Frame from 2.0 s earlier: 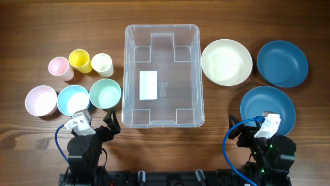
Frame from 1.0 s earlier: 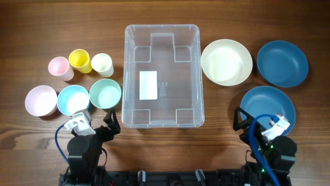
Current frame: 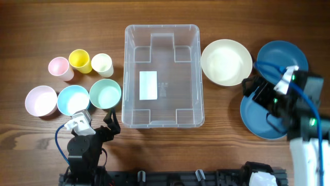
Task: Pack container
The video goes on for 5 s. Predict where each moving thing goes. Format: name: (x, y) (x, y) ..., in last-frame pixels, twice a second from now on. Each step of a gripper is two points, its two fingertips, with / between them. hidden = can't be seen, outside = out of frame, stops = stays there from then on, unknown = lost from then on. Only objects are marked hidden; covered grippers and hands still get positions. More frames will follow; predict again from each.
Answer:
large dark blue bowl: (268, 112) (268, 112) (268, 112) (268, 112) (267, 111) (267, 111) (267, 108) (217, 80) (167, 51) (158, 51) (159, 69)
robot's right gripper: (244, 82)/(265, 96) (291, 102)/(305, 126) (276, 120)/(286, 140) (273, 126)/(280, 140) (278, 127)/(282, 136) (273, 126)/(280, 140) (277, 133)/(277, 133) (272, 92)/(272, 92) (193, 53)/(193, 53) (183, 54)/(184, 54) (185, 36)/(196, 40)

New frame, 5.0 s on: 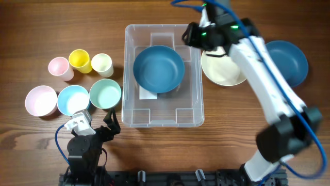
large dark blue bowl: (283, 64) (283, 64) (283, 64) (277, 66) (282, 35) (229, 46) (161, 69) stops
large cream bowl: (227, 63) (227, 63) (227, 63) (224, 63) (220, 63) (219, 63) (219, 63) (219, 63) (219, 63) (227, 57) (187, 53)
robot's right gripper: (185, 36)/(196, 40) (284, 42)/(302, 60) (283, 77)/(296, 93) (287, 86)/(288, 88) (310, 65)/(310, 65) (195, 58)/(195, 58) (180, 53)/(190, 56) (251, 58)/(270, 71) (235, 80)/(242, 85) (242, 82)/(243, 82) (219, 61)/(219, 61)

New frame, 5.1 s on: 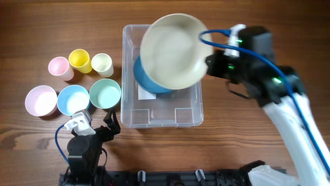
large dark blue bowl: (159, 71) (159, 71) (159, 71) (159, 69) (160, 61) (160, 57) stops
large dark blue bowl: (159, 70) (159, 70) (159, 70) (160, 68) (160, 60) (161, 56) stops
large cream bowl: (177, 52) (159, 68) (159, 68) (159, 66) (160, 58) (161, 54) stops
clear plastic bin: (161, 75) (161, 75) (161, 75) (162, 75) (162, 70) (163, 67) stops
robot's left gripper: (90, 116)/(113, 109) (90, 116)/(113, 109) (90, 116)/(113, 109) (90, 116)/(113, 109) (90, 116)/(113, 109) (90, 116)/(113, 109) (90, 116)/(112, 109) (94, 110)/(117, 108) (38, 90)/(65, 70) (11, 118)/(23, 90) (28, 115)/(34, 98)
robot's right gripper: (204, 59)/(204, 60) (177, 57)/(192, 59) (214, 58)/(225, 60) (160, 98)/(160, 98) (165, 85)/(165, 85) (226, 35)/(243, 39) (299, 48)/(317, 73) (297, 49)/(314, 74) stops

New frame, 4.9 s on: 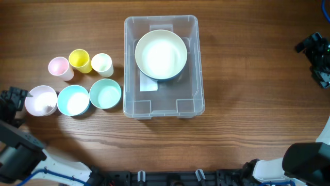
small pink bowl: (41, 101) (45, 91) (16, 83) (145, 52) (180, 81) (182, 88) (183, 94) stops
small light blue bowl: (73, 100) (73, 100) (73, 100) (73, 100) (73, 100) (73, 100) (73, 100) (73, 100) (74, 100) (53, 89) (135, 88)
robot's left gripper: (25, 118)/(32, 97) (42, 106)/(42, 105) (14, 98)/(14, 98) (132, 56)/(132, 56) (166, 81)/(166, 81) (170, 88)/(177, 89) (109, 81)/(128, 77) (53, 118)/(67, 101) (65, 118)/(71, 110) (50, 106)/(50, 106) (143, 66)/(144, 66)

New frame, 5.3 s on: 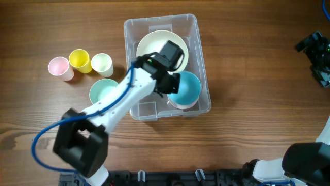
small mint green bowl: (105, 94) (105, 94) (105, 94) (110, 102) (115, 99) (127, 68) (162, 84) (183, 93) stops
pink cup: (61, 69) (61, 69) hidden hidden (61, 69) hidden hidden (61, 69) (61, 69) (67, 67) (81, 62)
robot's left gripper: (170, 87)/(170, 87) (145, 76)/(162, 77) (82, 98)/(99, 88) (98, 107)/(101, 105) (97, 112)/(97, 112) (125, 68)/(125, 68) (168, 88)/(175, 89) (79, 73)/(99, 63) (40, 79)/(51, 64) (59, 77)/(59, 77) (72, 70)/(72, 70)

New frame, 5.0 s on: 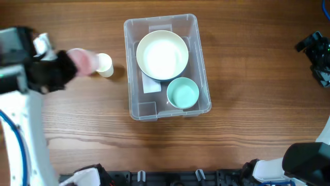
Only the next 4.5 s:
pink cup: (81, 62) (149, 81) (155, 90) stops
yellow cup: hidden (80, 61) (80, 61) (85, 60) (91, 58) (98, 56) (127, 70) (149, 84) (153, 87) (153, 87)
robot's left gripper: (72, 70)/(72, 70) (151, 82)/(151, 82) (147, 88)/(151, 88) (67, 65)/(85, 55) (72, 71)/(79, 65) (70, 60)/(70, 60) (146, 77)/(146, 77) (126, 80)/(143, 79) (87, 70)/(101, 63) (98, 76)/(98, 76)

